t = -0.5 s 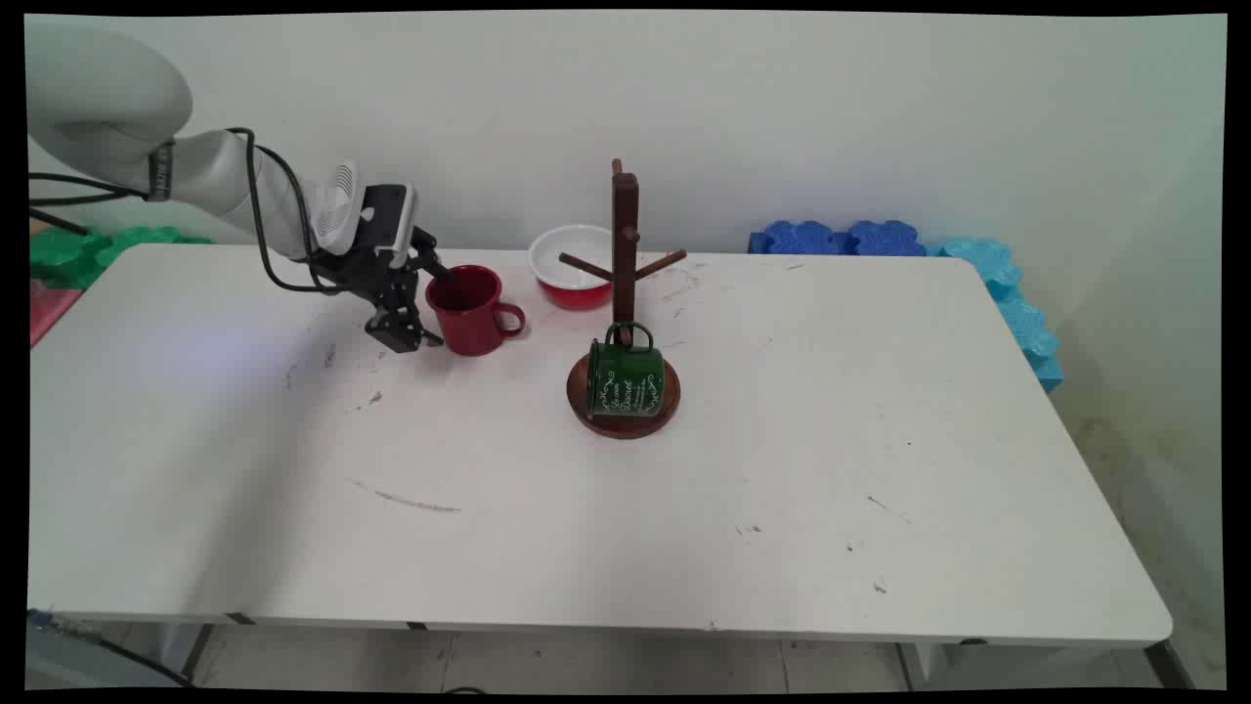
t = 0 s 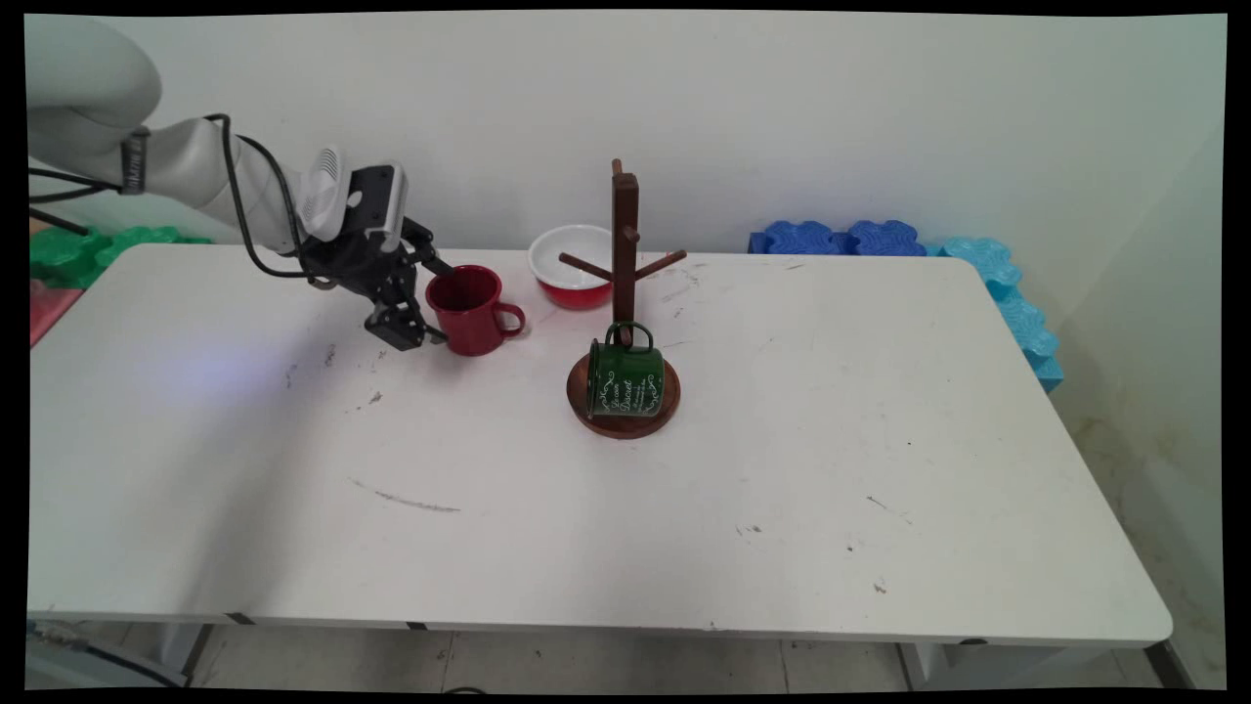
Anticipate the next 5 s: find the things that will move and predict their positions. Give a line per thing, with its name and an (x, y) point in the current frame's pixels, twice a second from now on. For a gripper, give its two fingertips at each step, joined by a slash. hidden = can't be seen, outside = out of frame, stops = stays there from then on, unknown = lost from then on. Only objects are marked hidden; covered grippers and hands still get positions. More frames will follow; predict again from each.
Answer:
black robot gripper: (446, 338)/(453, 274) (464, 344)/(464, 282) (483, 349)/(475, 291) (510, 354)/(495, 304) (538, 355)/(522, 320) (560, 361)/(544, 333) (580, 372)/(566, 346) (601, 378)/(586, 352) (617, 384)/(603, 357) (629, 387)/(616, 359) (633, 384)/(626, 368)

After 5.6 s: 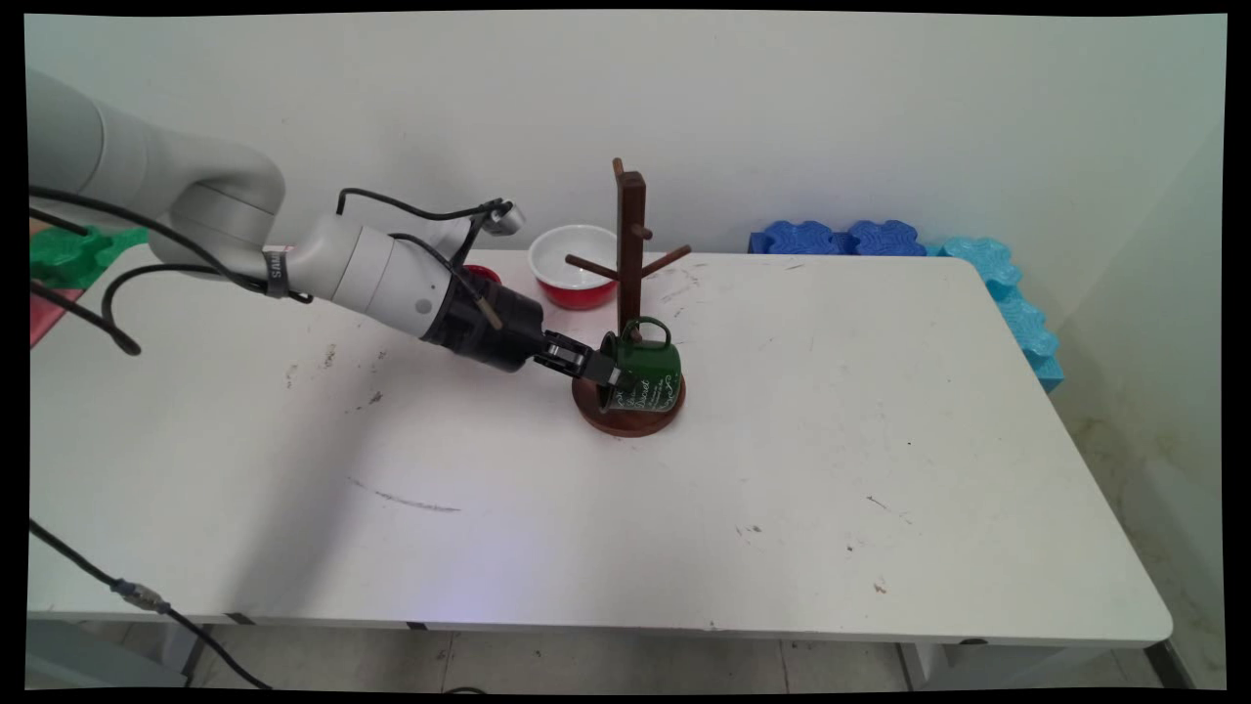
green mug: (641, 370) (639, 369) (637, 368) (633, 367) (620, 367) (608, 366) (585, 362) (544, 354) (502, 346) (464, 343) (435, 349)
black robot gripper: (635, 383)/(631, 375) (632, 384)/(628, 376) (628, 385)/(624, 377) (623, 385)/(619, 377) (608, 385)/(605, 377) (593, 385)/(591, 377) (569, 382)/(567, 374) (526, 373)/(526, 365) (483, 365)/(483, 357) (444, 363)/(447, 355) (416, 369)/(419, 361)

